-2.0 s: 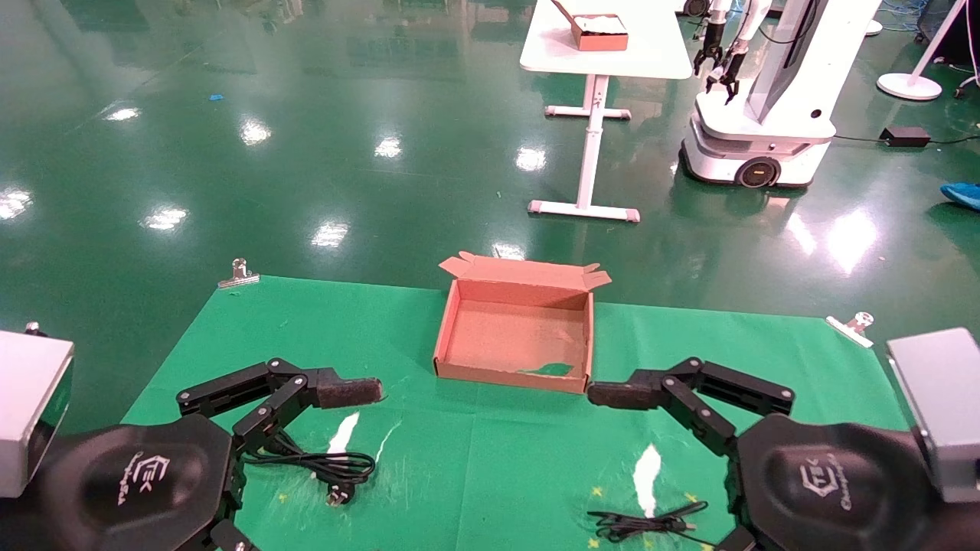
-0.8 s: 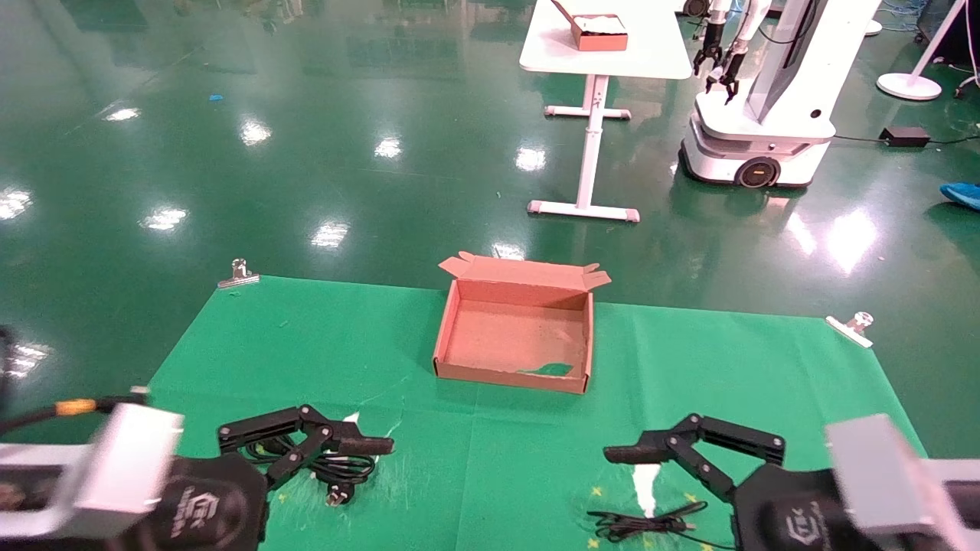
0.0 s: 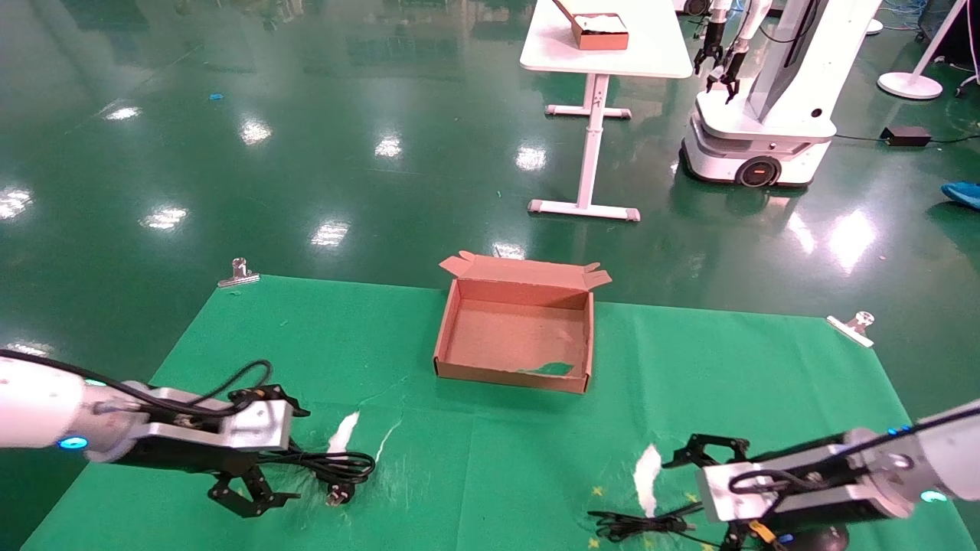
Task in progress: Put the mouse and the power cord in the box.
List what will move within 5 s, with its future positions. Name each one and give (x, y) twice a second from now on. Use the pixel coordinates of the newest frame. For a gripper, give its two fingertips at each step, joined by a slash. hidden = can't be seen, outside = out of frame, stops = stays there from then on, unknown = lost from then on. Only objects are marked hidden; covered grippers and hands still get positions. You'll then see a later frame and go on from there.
black coiled power cord: (314, 464) (314, 464) (314, 464) (314, 464) (315, 463) (326, 429) (370, 272) (392, 197) (380, 247) (439, 296) (504, 329)
black wired mouse: (769, 530) (769, 530) (769, 530) (769, 530) (768, 529) (753, 492) (689, 320) (619, 241) (541, 302) (514, 326) (519, 326)
robot's left gripper: (301, 495)/(313, 430) (291, 489)/(306, 429) (289, 488)/(305, 429) (293, 484)/(306, 434) (300, 473)/(307, 446) (308, 461)/(310, 451) (371, 321)/(368, 314) (375, 179)/(369, 173) (363, 247)/(359, 240) (445, 301)/(443, 293) (515, 353)/(515, 345)
robot's right gripper: (679, 533)/(664, 462) (679, 529)/(661, 463) (687, 527)/(668, 463) (682, 522)/(666, 468) (673, 509)/(665, 481) (672, 484)/(670, 475) (692, 308)/(692, 301) (571, 229)/(573, 223) (546, 294)/(548, 289) (602, 222)/(607, 211) (730, 116)/(750, 70)

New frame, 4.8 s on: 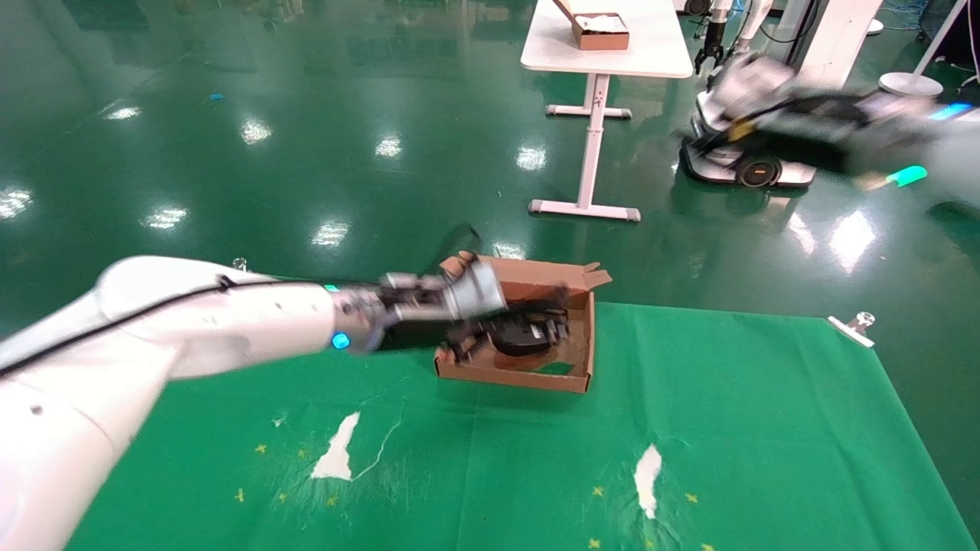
black coiled power cord: (502, 326) (505, 334) (509, 341) (510, 350) stops
robot's left gripper: (496, 330)/(495, 323) (519, 338)/(519, 330) (521, 304)/(521, 295) (525, 359)/(523, 338) (528, 419)/(514, 373) (502, 449)/(480, 378) (424, 496)/(411, 390) outside/(362, 414) (365, 549)/(365, 412) stops
robot's right gripper: (681, 137)/(695, 109) (777, 131)/(804, 61) (793, 118)/(828, 29) (747, 132)/(783, 46) (690, 194)/(725, 113) (645, 277)/(675, 194) (611, 408)/(630, 306) (597, 549)/(603, 409) (598, 536)/(605, 401) (598, 527)/(606, 395) (598, 524)/(606, 393)

